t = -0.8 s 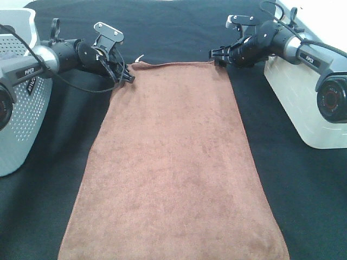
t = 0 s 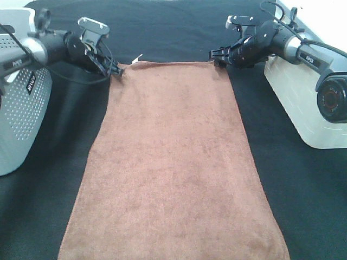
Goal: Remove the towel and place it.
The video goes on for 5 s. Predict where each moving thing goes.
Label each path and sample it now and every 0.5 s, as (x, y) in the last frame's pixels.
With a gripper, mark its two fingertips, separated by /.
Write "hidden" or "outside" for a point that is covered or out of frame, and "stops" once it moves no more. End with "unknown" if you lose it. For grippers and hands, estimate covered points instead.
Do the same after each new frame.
left gripper: (122, 71)/(116, 75) (129, 73)/(120, 78) (135, 75)/(123, 80) (139, 76)/(125, 81) (131, 68)/(118, 74) outside outside outside outside outside outside
right gripper: (214, 59)/(218, 65) (213, 59)/(217, 66) (212, 59)/(216, 67) (211, 58)/(216, 68) (212, 51)/(217, 61) outside outside outside outside outside outside

